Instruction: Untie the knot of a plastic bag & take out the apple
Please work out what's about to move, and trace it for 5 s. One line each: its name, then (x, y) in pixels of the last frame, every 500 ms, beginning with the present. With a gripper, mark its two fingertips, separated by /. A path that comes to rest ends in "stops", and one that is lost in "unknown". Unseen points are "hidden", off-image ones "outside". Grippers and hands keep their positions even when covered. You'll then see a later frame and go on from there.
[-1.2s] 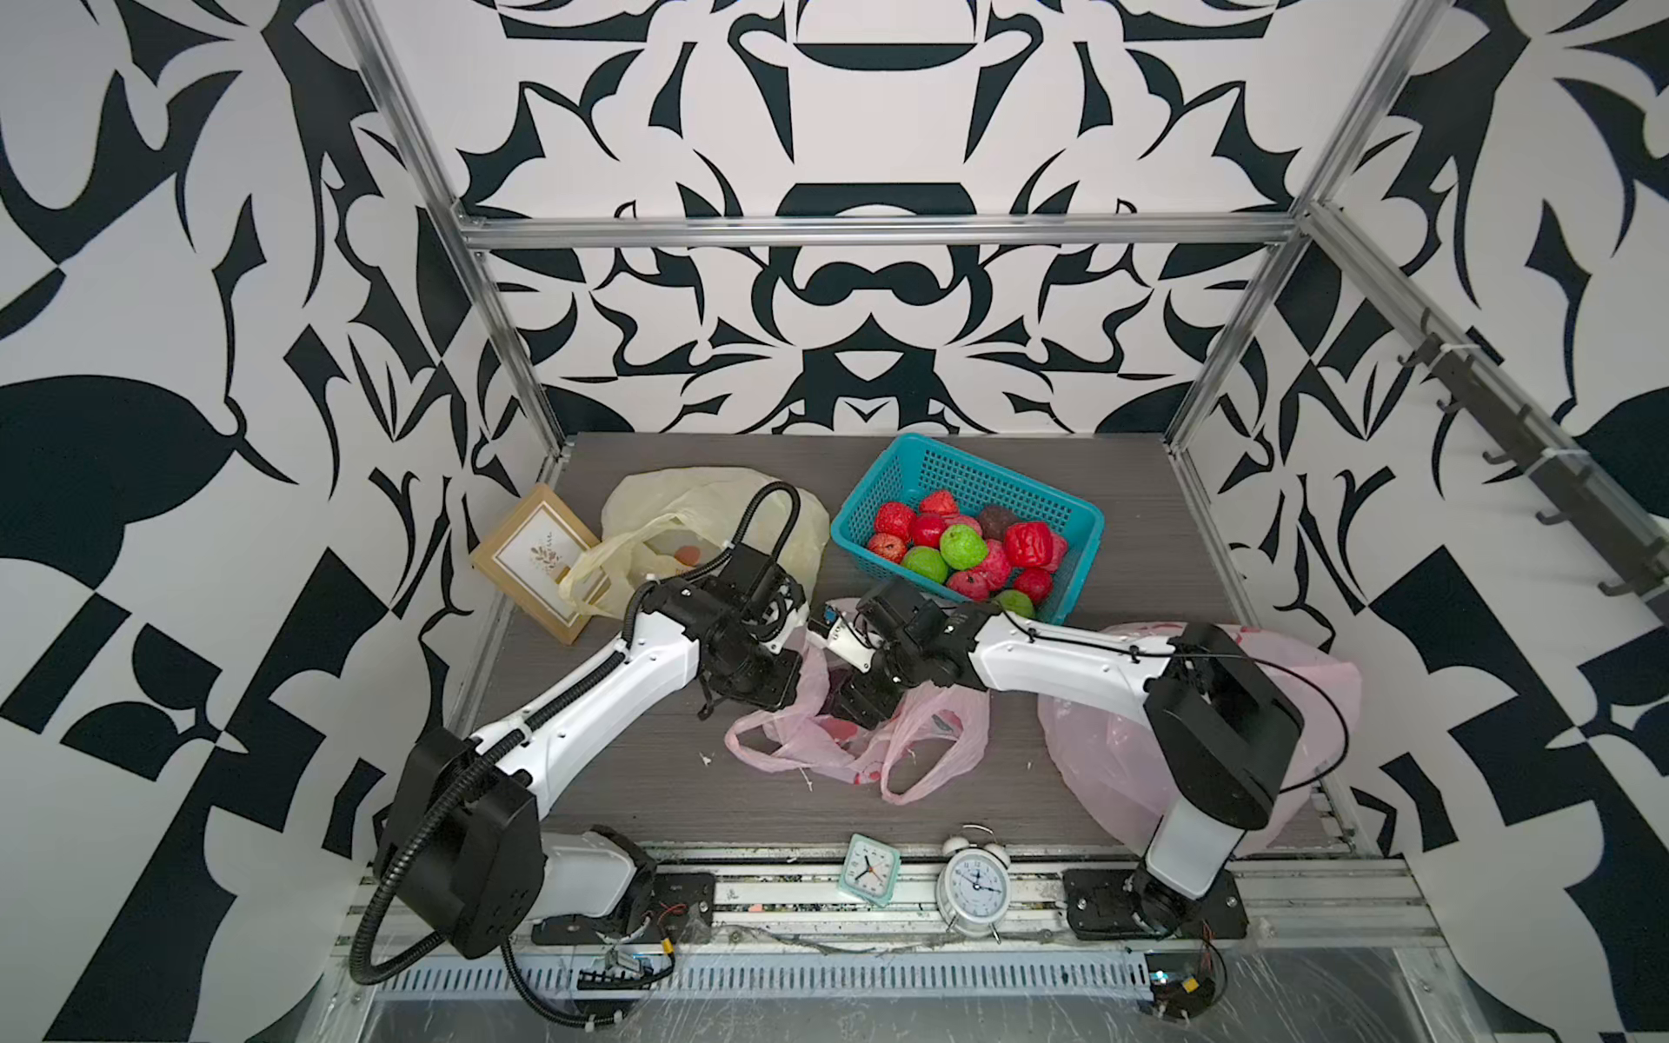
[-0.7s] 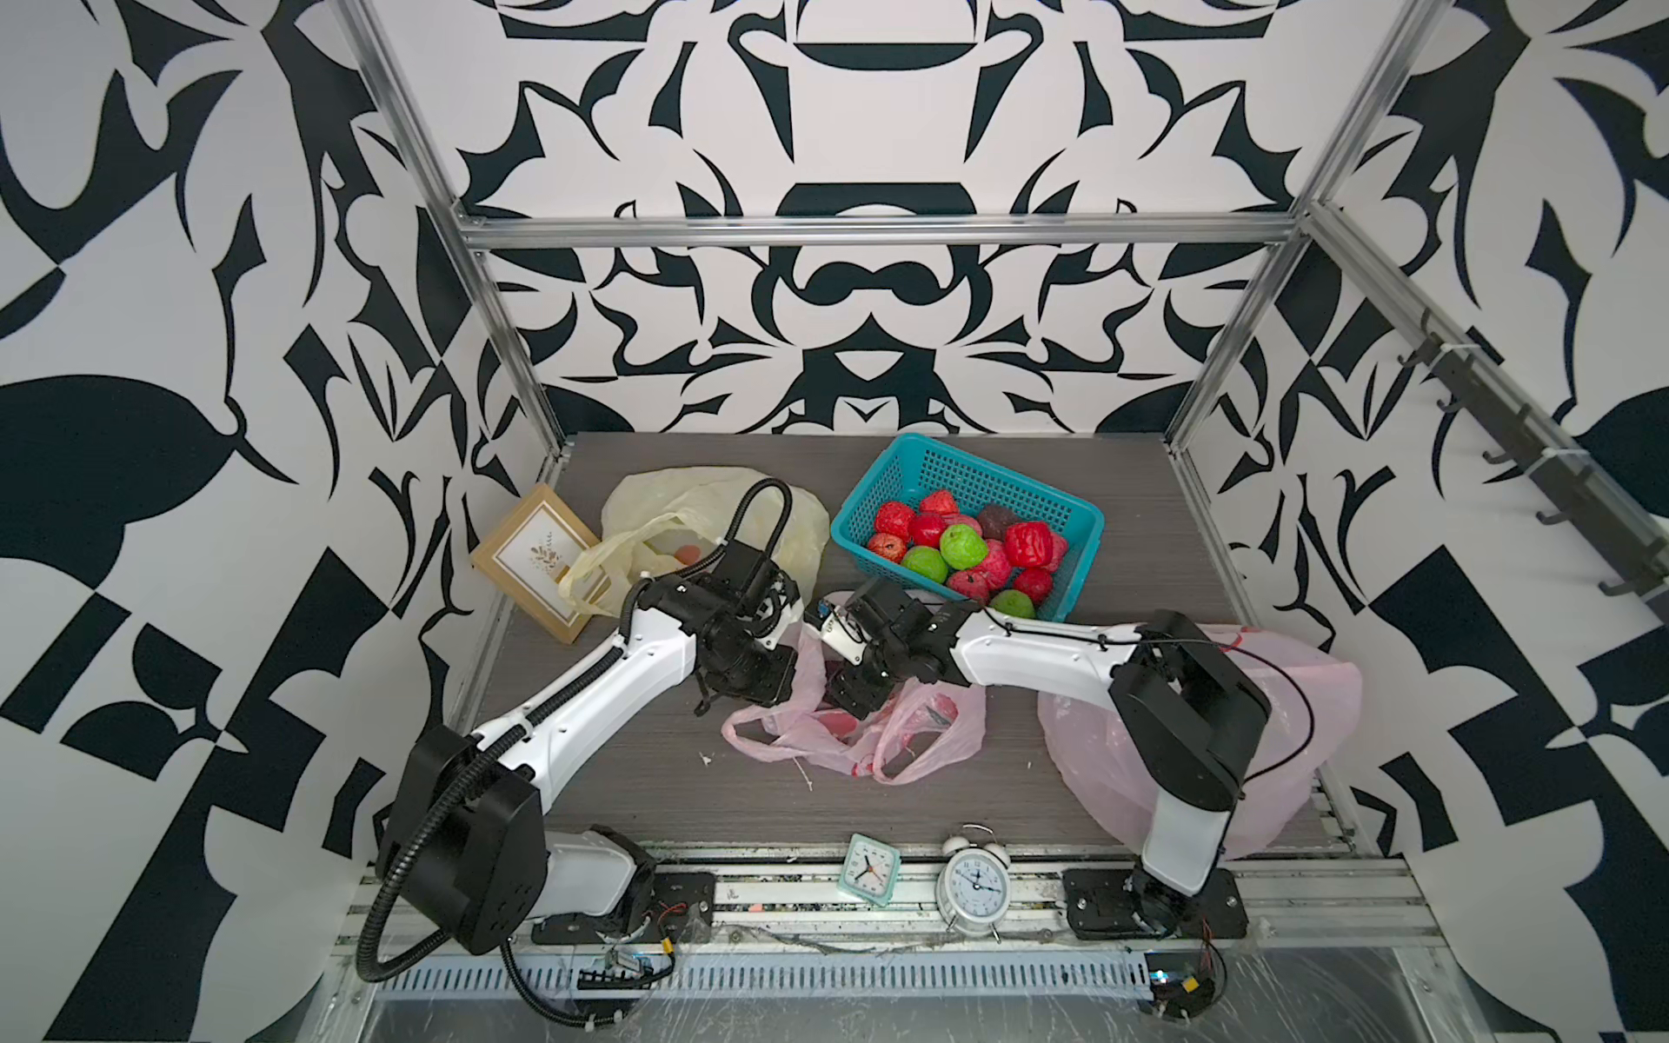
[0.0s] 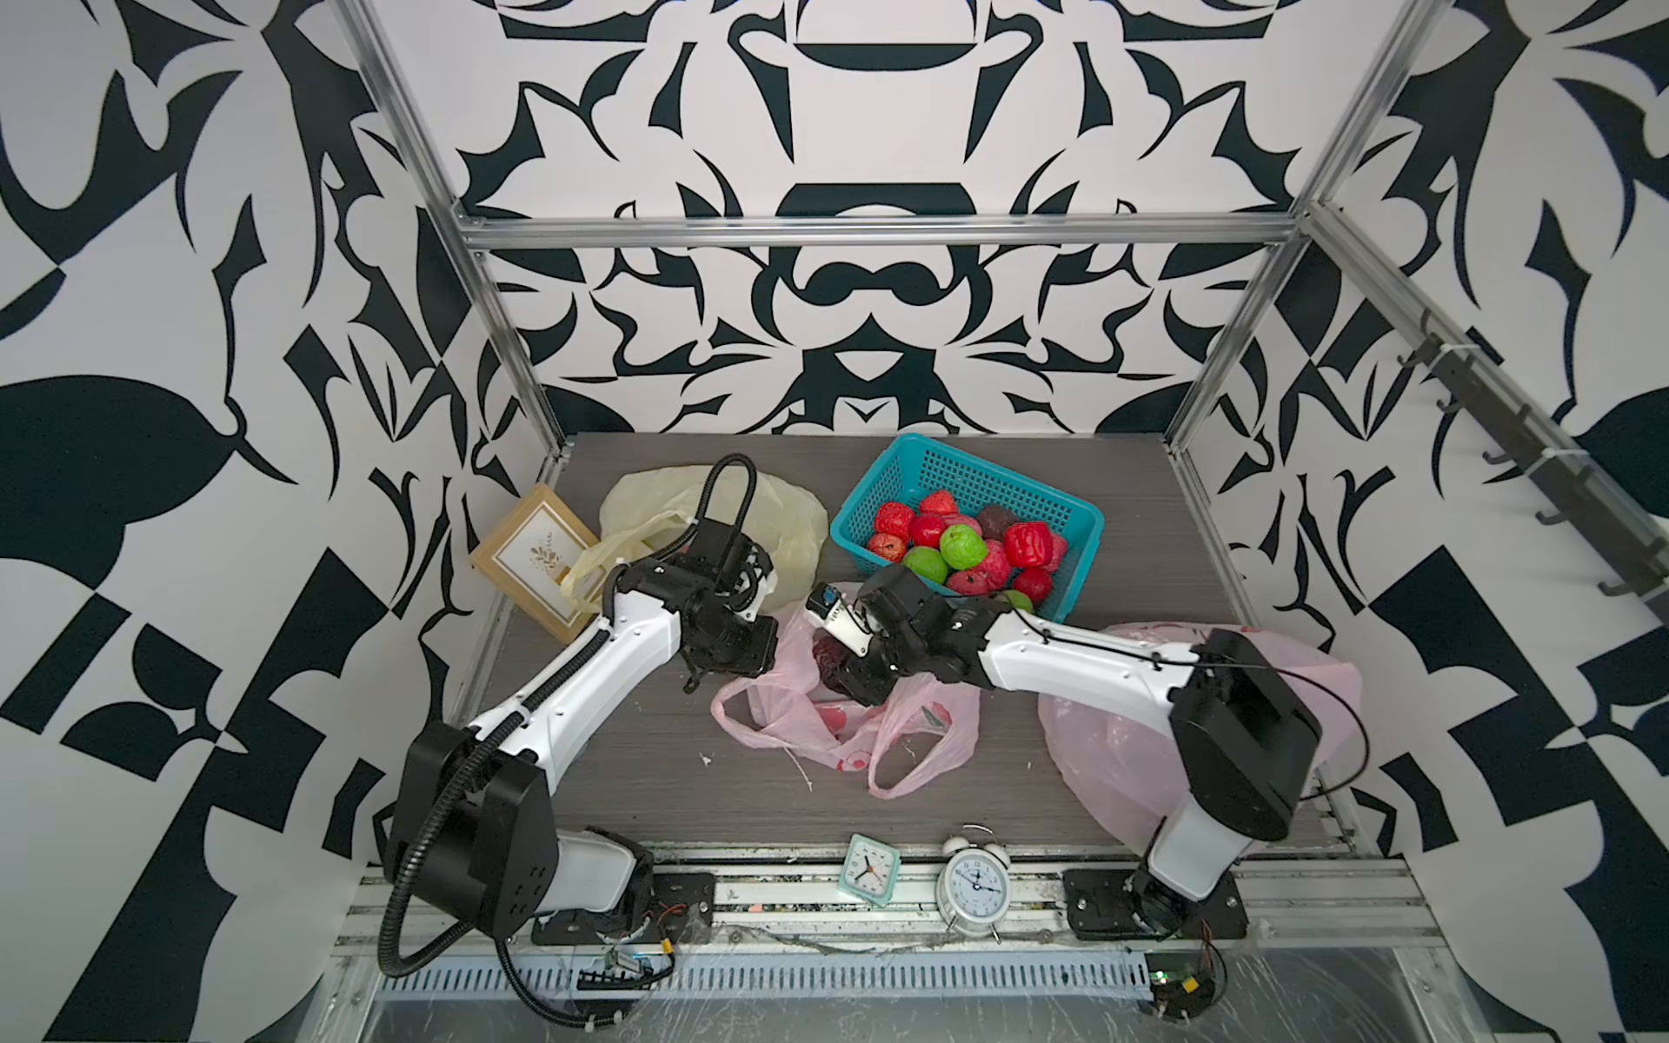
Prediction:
dark red apple: (837, 662) (848, 636) (892, 553) (922, 530) (953, 507) (965, 497) stops
robot's left gripper: (766, 663)/(774, 664) (766, 578)/(774, 579) (757, 559)/(769, 561) (742, 577)/(775, 584) (743, 551)/(783, 558) (734, 543)/(784, 551) (711, 551)/(780, 556) (692, 540)/(765, 543) (645, 567)/(717, 570) (628, 613)/(695, 611) (645, 573)/(708, 578)
robot's right gripper: (822, 682)/(840, 655) (841, 664)/(854, 628) (884, 577)/(909, 550) (950, 497)/(980, 491) (947, 502)/(976, 498) (955, 507)/(984, 502) (951, 506)/(993, 500) (996, 485)/(1045, 480) (1065, 533)/(1130, 534) (1067, 543)/(1133, 544) (1079, 574)/(1150, 579)

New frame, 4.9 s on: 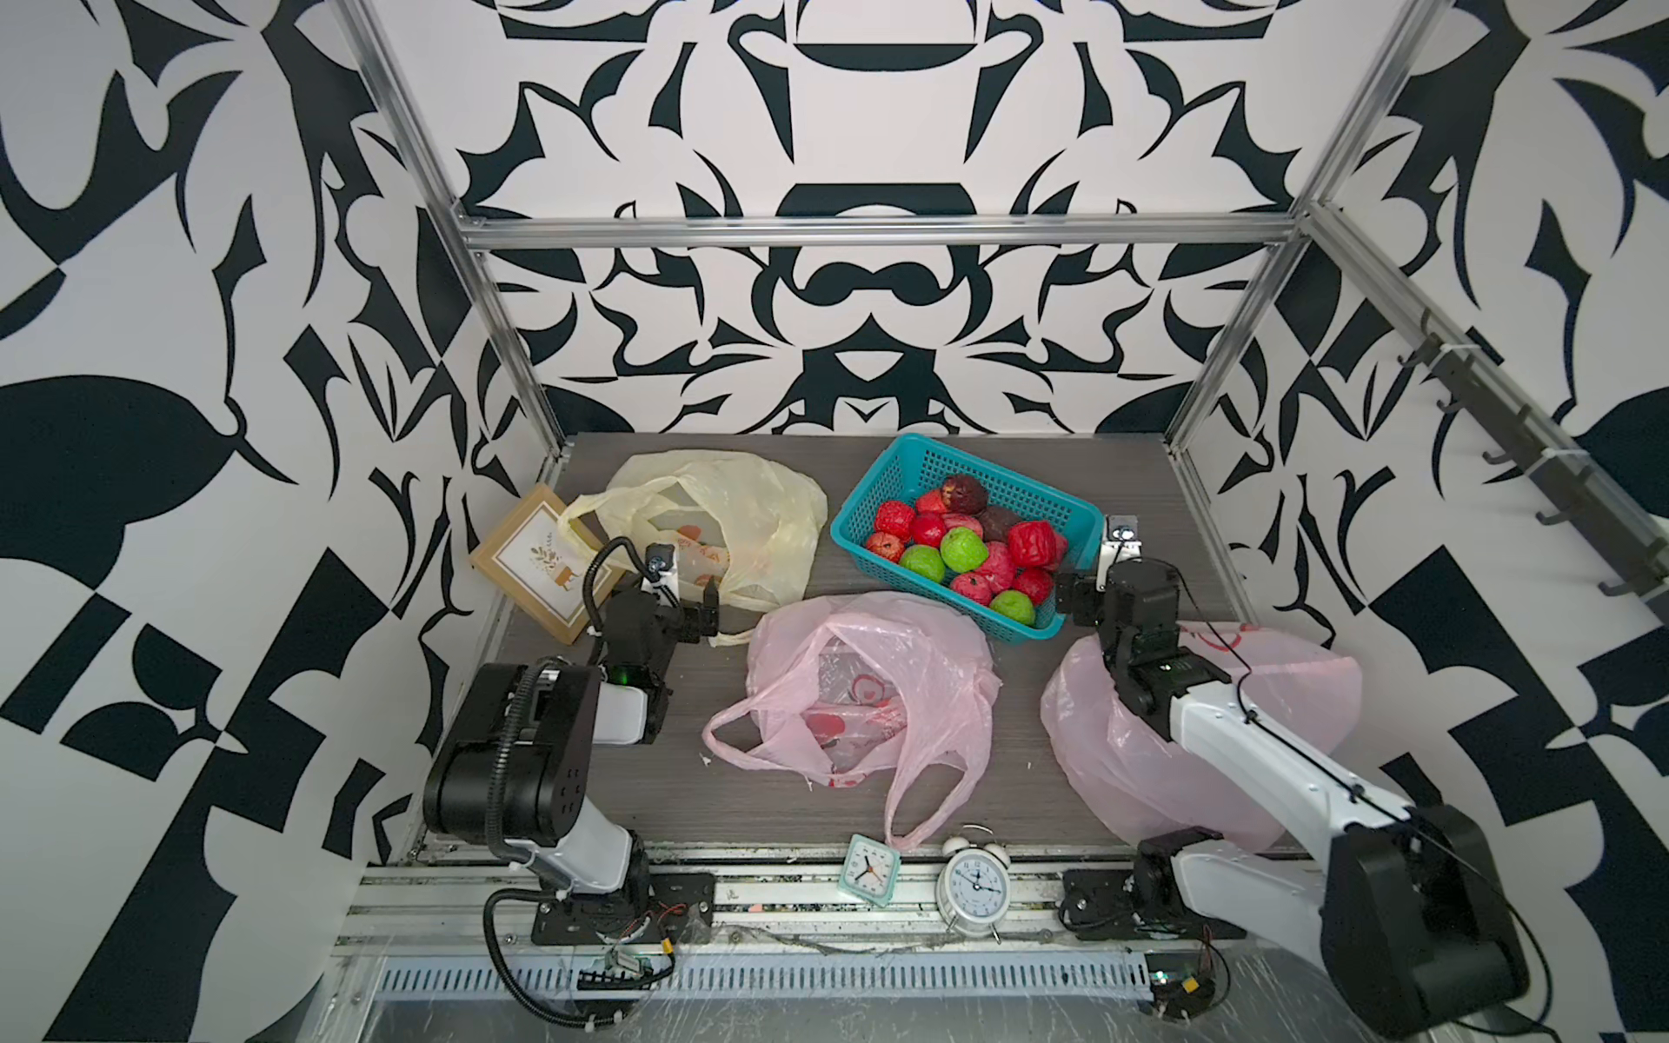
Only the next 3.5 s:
robot's right gripper: (1075, 564)/(1148, 568) (1075, 563)/(1144, 570) (1064, 562)/(1131, 562) (1067, 573)/(1134, 574) (1081, 601)/(1144, 613) (1069, 595)/(1135, 604) (1052, 602)/(1115, 603) (1047, 604)/(1110, 602)

